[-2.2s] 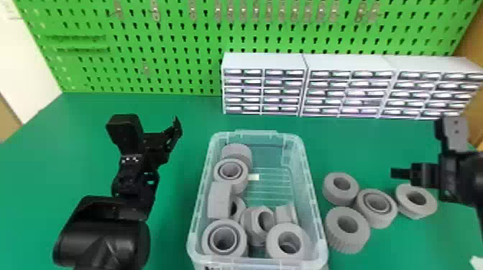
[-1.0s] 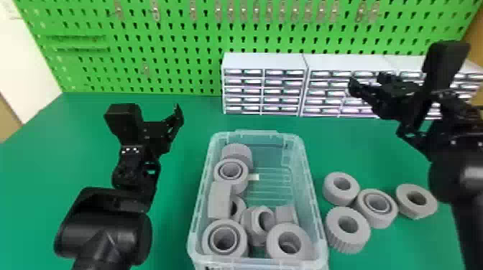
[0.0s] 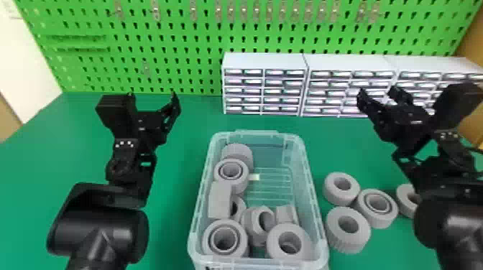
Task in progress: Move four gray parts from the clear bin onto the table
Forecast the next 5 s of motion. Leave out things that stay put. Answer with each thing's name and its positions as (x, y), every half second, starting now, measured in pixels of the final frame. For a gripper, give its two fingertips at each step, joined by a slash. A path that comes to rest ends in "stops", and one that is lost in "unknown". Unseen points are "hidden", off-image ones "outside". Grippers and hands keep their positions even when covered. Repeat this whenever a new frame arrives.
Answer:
robot's left gripper: (138, 93)/(175, 93) (138, 89)/(176, 88) (129, 76)/(168, 75) (126, 77)/(165, 76) (139, 81)/(176, 80) (138, 88)/(175, 87) (139, 90)/(175, 88) (139, 92)/(175, 90) (141, 95)/(176, 93) (144, 98)/(179, 97) (150, 97)/(184, 96)
robot's right gripper: (364, 86)/(392, 85) (363, 89)/(392, 87) (367, 76)/(397, 73) (363, 74)/(393, 70) (376, 80)/(407, 76) (385, 97)/(416, 95) (396, 98)/(429, 97) (400, 97)/(434, 96) (394, 95)/(427, 92) (392, 91)/(425, 88) (399, 95)/(433, 92)

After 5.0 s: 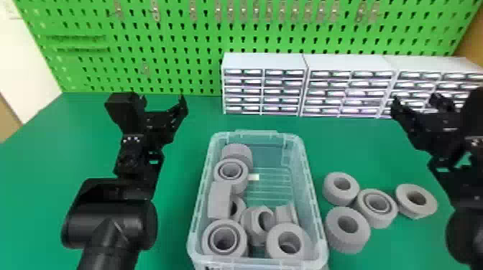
robot's right gripper: (399, 95)/(433, 92) (402, 94)/(436, 92) (402, 97)/(436, 94) (400, 97)/(434, 94) (389, 97)/(422, 93) (385, 96)/(417, 92) (384, 97)/(416, 94) (390, 99)/(422, 97) (388, 100)/(420, 97) stops

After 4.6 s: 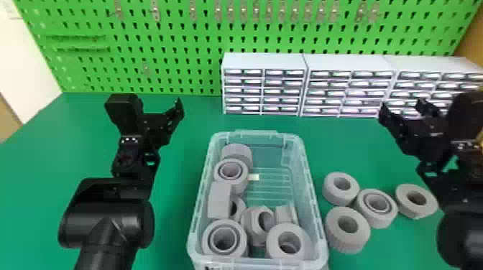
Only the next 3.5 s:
robot's right gripper: (387, 101)/(418, 99) (385, 100)/(417, 98) (384, 105)/(416, 103) (381, 106)/(412, 103) (376, 107)/(407, 105) (372, 109)/(403, 106) (373, 106)/(403, 103) (377, 105)/(408, 102)

